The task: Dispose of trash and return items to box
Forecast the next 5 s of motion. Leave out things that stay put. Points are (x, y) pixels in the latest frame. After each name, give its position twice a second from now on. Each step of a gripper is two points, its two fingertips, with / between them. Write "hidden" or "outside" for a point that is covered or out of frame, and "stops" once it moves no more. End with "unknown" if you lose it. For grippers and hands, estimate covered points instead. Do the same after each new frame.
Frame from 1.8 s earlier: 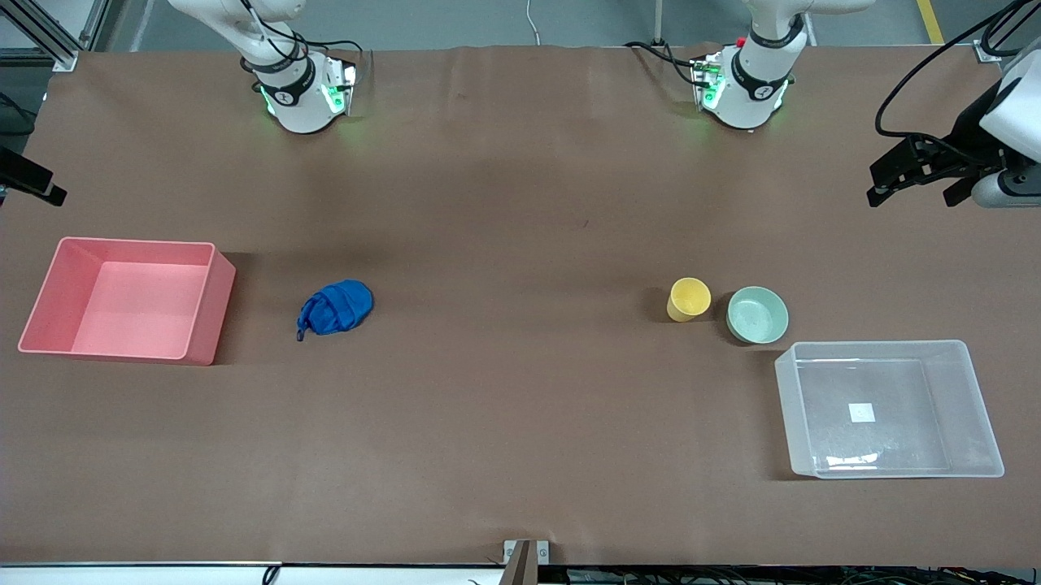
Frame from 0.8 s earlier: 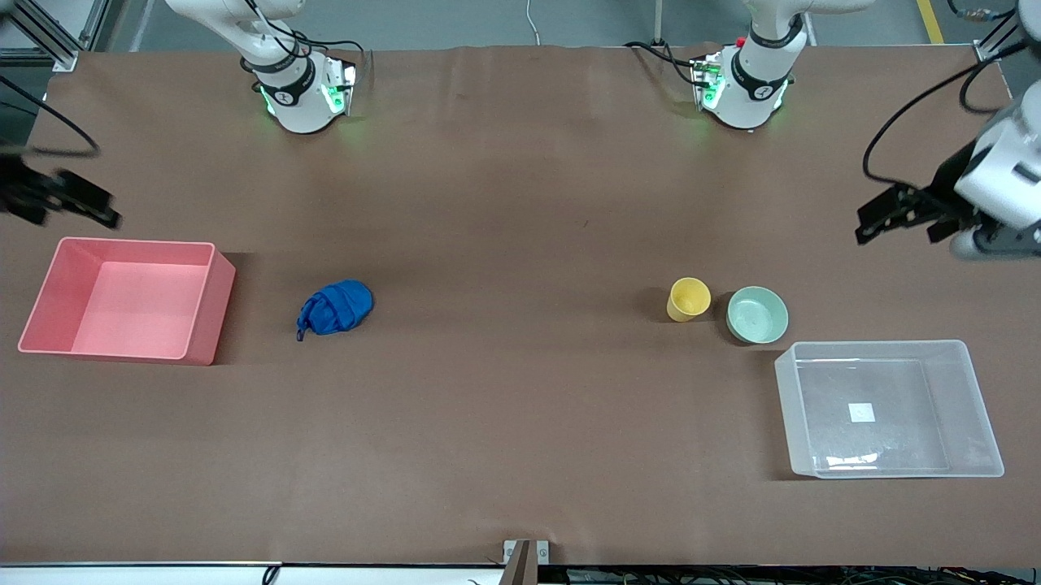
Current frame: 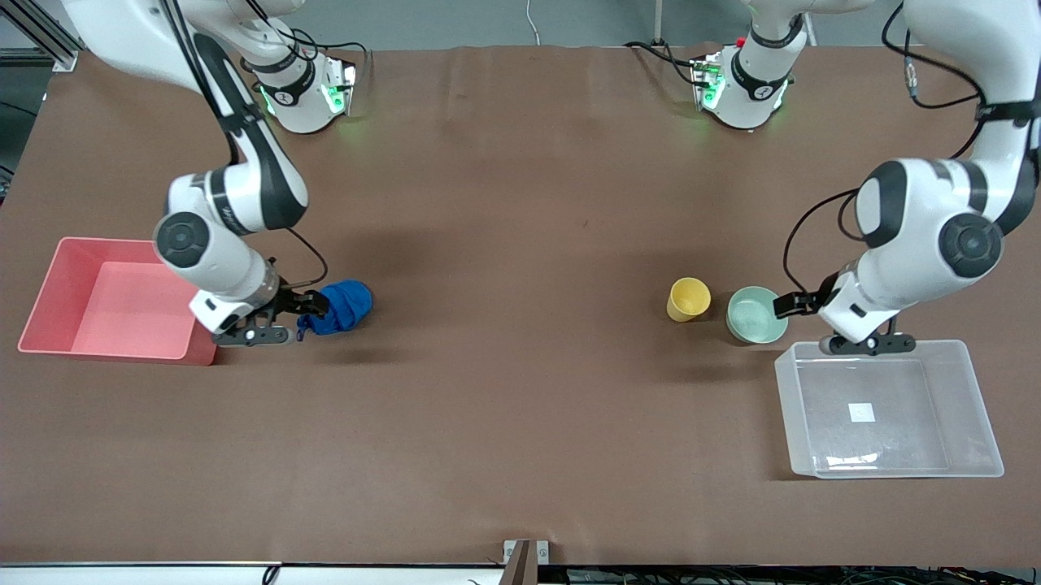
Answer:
crumpled blue cloth: (335, 307) (335, 307) (334, 308) (303, 300) (185, 278) (129, 285) (149, 300) stops
mint green bowl: (756, 315) (756, 315) (756, 315) (754, 317) (760, 323) (820, 352) (848, 389) (850, 399) (846, 401) (840, 403) (838, 405)
robot's left gripper: (780, 314)/(828, 312) (774, 328)/(818, 327) (756, 324)/(795, 323) (763, 322)/(776, 321) (782, 327)/(783, 327) (847, 354)/(849, 354) (873, 401)/(875, 401) (890, 402)/(892, 403) (862, 406)/(867, 407) (864, 406)/(903, 413) (828, 341)/(880, 349)
robot's right gripper: (275, 317)/(320, 315) (298, 315)/(340, 312) (318, 314)/(342, 312) (307, 310)/(318, 310) (166, 283)/(180, 283) (91, 293)/(102, 291) (126, 308)/(146, 304) (73, 293)/(123, 287) (53, 253)/(112, 261) outside/(46, 207) outside/(40, 204)

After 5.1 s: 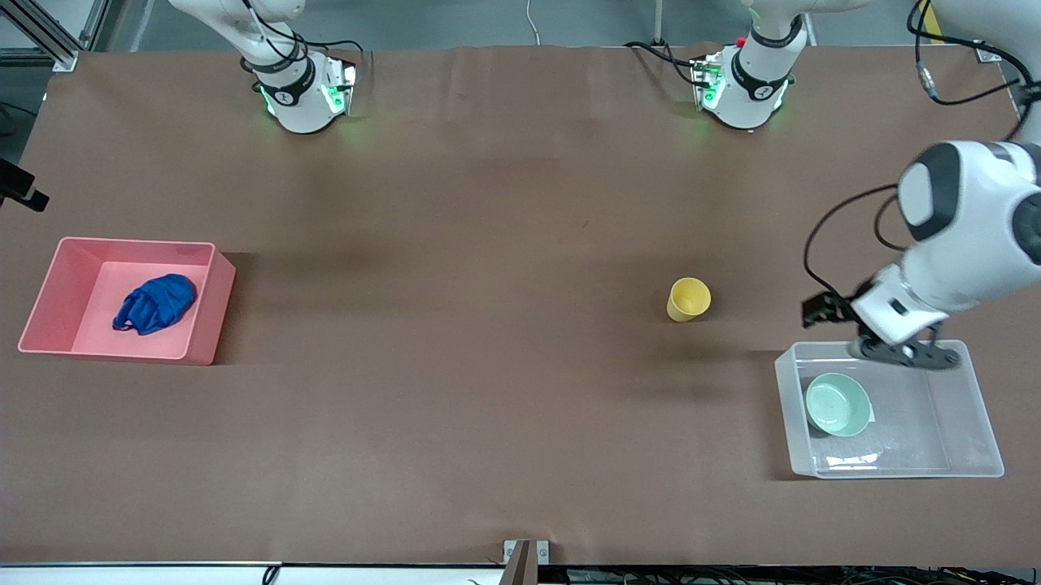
yellow cup: (688, 299) (688, 299) (688, 299) (692, 302) (703, 309) (778, 341) (863, 384) (881, 402) (863, 406) (848, 409) (844, 409)
robot's left gripper: (804, 322)/(854, 329) (735, 287)/(779, 295) (695, 290)/(734, 298) (695, 298)/(714, 302) (710, 311)/(712, 312) (790, 347)/(792, 347) (885, 397)/(887, 398) (901, 411)/(903, 411) (874, 412)/(876, 412) (859, 408)/(864, 409) (847, 411)/(885, 417)

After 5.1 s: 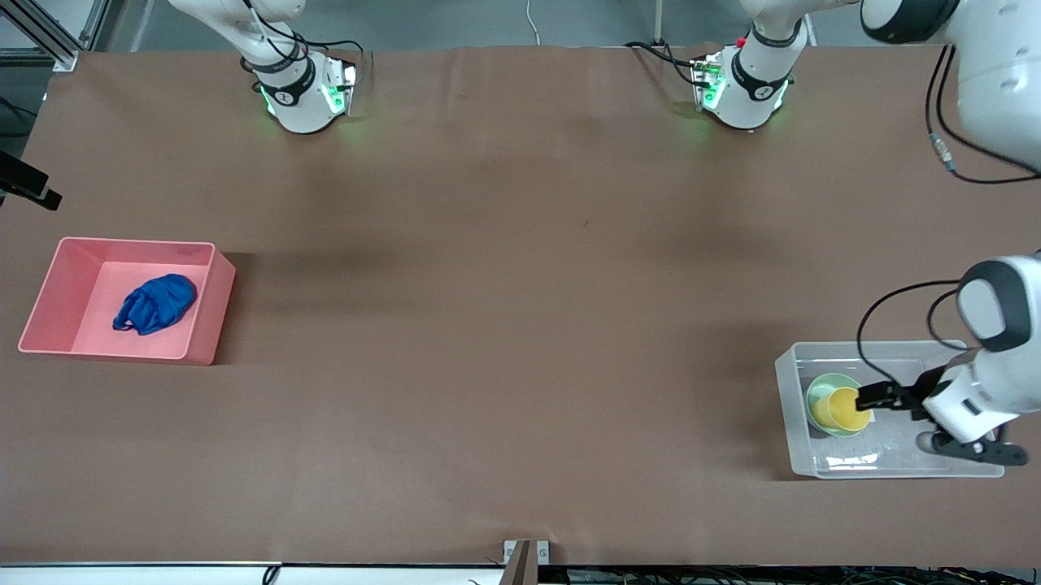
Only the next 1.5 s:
robot's left gripper: (858, 407)/(907, 415) (873, 359)/(932, 370) (855, 297)/(917, 308) (872, 267)/(940, 277)

